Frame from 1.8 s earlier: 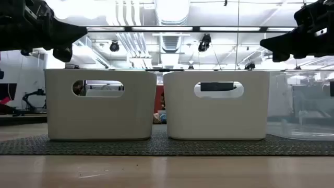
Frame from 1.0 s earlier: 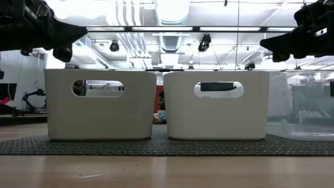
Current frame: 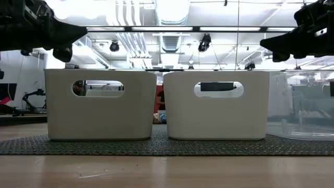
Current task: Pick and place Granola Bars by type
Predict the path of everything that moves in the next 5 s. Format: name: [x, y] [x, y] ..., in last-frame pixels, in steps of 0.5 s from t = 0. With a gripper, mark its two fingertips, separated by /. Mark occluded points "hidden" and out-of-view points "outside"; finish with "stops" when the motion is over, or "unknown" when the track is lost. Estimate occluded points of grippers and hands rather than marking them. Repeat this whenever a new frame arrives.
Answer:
robot's left gripper: [88, 37]/[88, 37] [89, 38]/[88, 37] [88, 38]/[88, 38] [89, 38]/[89, 38] [88, 34]/[88, 34] [83, 3]/[83, 3] outside outside outside outside outside
robot's right gripper: [260, 44]/[260, 44] [260, 44]/[260, 44] [260, 44]/[260, 44] [260, 43]/[260, 43] [264, 14]/[264, 14] outside outside outside outside outside outside

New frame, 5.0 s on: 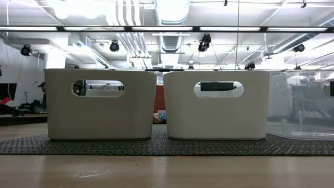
robot's left gripper: outside outside outside [146, 9]/[146, 9] [145, 10]/[145, 10] [143, 15]/[143, 15] [146, 28]/[146, 28] [151, 52]/[151, 52] [158, 68]/[158, 68] [155, 71]/[155, 71] [159, 73]/[159, 73]
robot's right gripper: outside outside outside [200, 8]/[200, 8] [200, 10]/[200, 10] [201, 13]/[201, 14] [201, 15]/[201, 15] [203, 18]/[203, 18] stops

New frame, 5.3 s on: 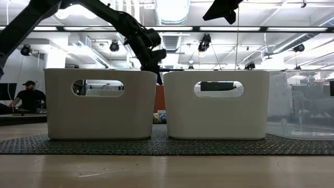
robot's left gripper: [161, 84]/[161, 84] [160, 95]/[160, 95] [159, 96]/[159, 96] [156, 97]/[156, 97] [156, 105]/[155, 106] [156, 109]/[156, 110] [157, 110]/[156, 111] [157, 113]/[155, 115] [155, 117]/[153, 120] stops
robot's right gripper: [203, 19]/[203, 19] [204, 23]/[204, 23] [205, 28]/[205, 28] stops

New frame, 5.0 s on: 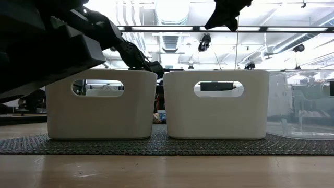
brown wrapped granola bar: hidden hidden [165, 96] [164, 69] [156, 47] [148, 20] [141, 1] hidden hidden [125, 28] [116, 51]
robot's left gripper: [155, 118]/[155, 119] [157, 114]/[157, 115] [159, 98]/[158, 98] [159, 65]/[159, 64] [144, 48]/[144, 46] [134, 25]/[134, 22] [131, 4]/[131, 2] outside [117, 4]/[116, 1] [106, 27]/[106, 25] [100, 52]/[100, 51]

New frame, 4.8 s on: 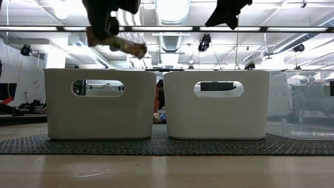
brown wrapped granola bar: [116, 43] [114, 63] [112, 83] [110, 95] hidden hidden hidden hidden hidden hidden hidden
robot's left gripper: [100, 42]/[99, 40] [102, 68]/[102, 67] [105, 83]/[105, 82] [104, 95]/[104, 94] [106, 95]/[106, 94] [106, 96]/[106, 93] [121, 76]/[121, 75] [122, 68]/[122, 68] [145, 27]/[145, 27] [140, 9]/[140, 9] [131, 15]/[131, 15]

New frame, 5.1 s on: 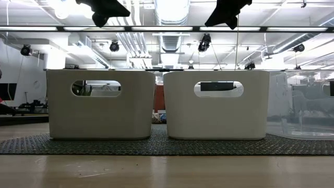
robot's right gripper: [205, 26]/[205, 26] [206, 27]/[206, 27] [208, 41]/[211, 45] [204, 50]/[212, 56] [208, 66]/[217, 70] [205, 67]/[213, 72] [211, 73]/[220, 76] [216, 84]/[226, 86] [217, 92]/[226, 94] [209, 83]/[218, 86] [208, 75]/[216, 78]

